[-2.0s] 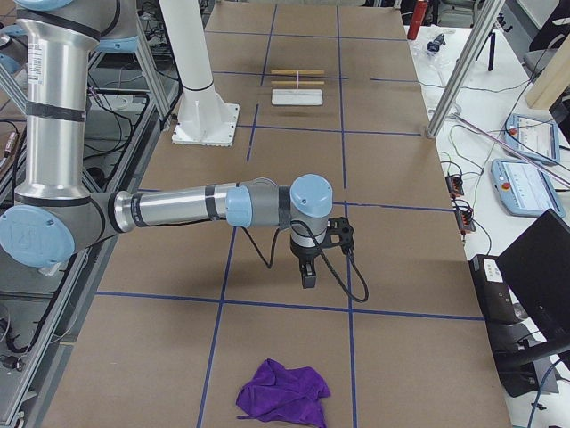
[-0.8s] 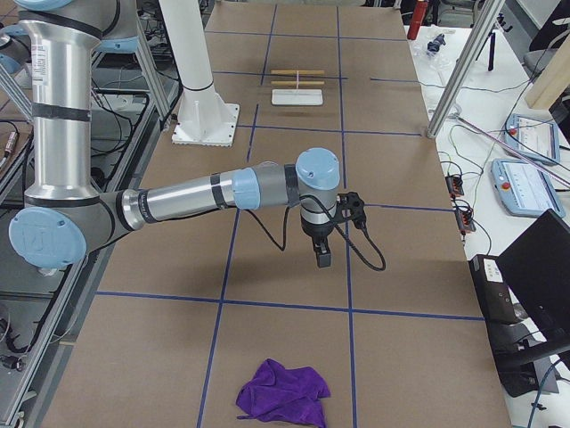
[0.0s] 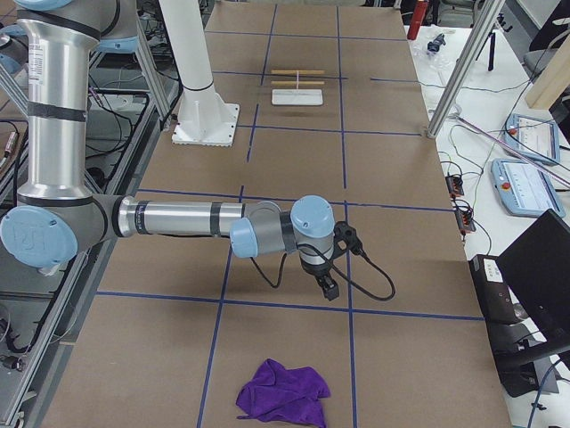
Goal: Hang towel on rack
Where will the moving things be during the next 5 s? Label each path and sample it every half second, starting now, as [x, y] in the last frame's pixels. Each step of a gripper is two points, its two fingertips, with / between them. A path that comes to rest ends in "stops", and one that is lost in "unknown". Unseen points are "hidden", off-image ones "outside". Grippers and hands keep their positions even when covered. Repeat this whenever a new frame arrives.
purple towel: [284, 394] [284, 394] [284, 394] [284, 394] [284, 394] [288, 392] [300, 379] [316, 330] [330, 249] [338, 180] [326, 150]
robot's left gripper: outside outside outside outside outside outside outside outside outside [355, 5]/[353, 8] [345, 41]/[349, 42]
robot's right gripper: [310, 270]/[327, 297] [295, 319]/[311, 347] [262, 356]/[272, 378] [249, 375]/[259, 393] [251, 385]/[255, 393] [258, 385]/[259, 386] [296, 348]/[297, 349] [331, 271]/[332, 271] [344, 188]/[345, 189] [335, 127]/[336, 128] [323, 90]/[324, 90]

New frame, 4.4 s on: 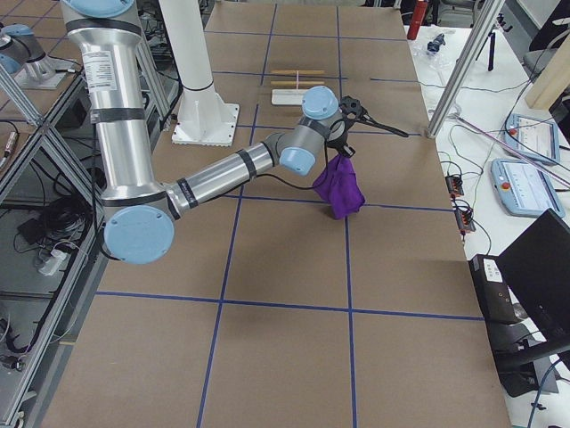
purple towel: [340, 186] [329, 157] [318, 128] [308, 103] [308, 102] [308, 101] [307, 100] [306, 101] [305, 101] [305, 99] [307, 90]
robot's left gripper: outside/[352, 2] [348, 34]/[350, 35] [337, 56]/[345, 58] [324, 73]/[333, 75] [310, 84]/[319, 86] [306, 87]/[313, 89] [312, 88]/[312, 88] [312, 88]/[312, 88] [310, 80]/[310, 80] [309, 68]/[309, 68] [314, 58]/[314, 59]
robot's right gripper: [339, 139]/[339, 140] [326, 96]/[326, 96] [315, 76]/[316, 76] [309, 67]/[309, 67] [307, 63]/[308, 64] [307, 63]/[307, 63] [307, 63]/[307, 64] [305, 66]/[307, 66] [300, 74]/[313, 87] [314, 113]/[328, 129] [323, 167]/[341, 180]

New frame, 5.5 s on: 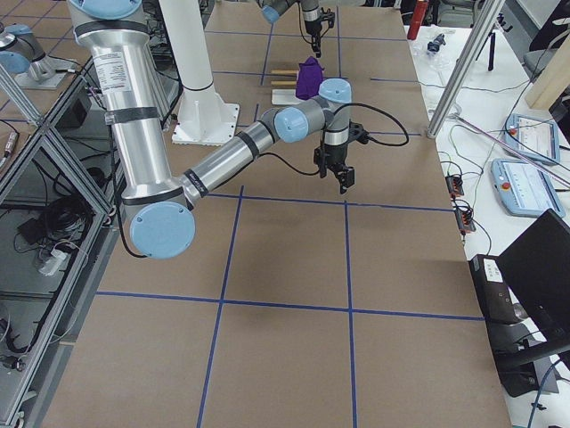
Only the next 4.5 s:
robot's left gripper: [318, 55]/[317, 60] [330, 28]/[324, 37] [330, 0]/[326, 10] outside outside stops
robot's right gripper: [323, 183]/[341, 198] [321, 224]/[335, 244] [303, 270]/[308, 300] [296, 284]/[297, 316] [299, 284]/[299, 316] stops

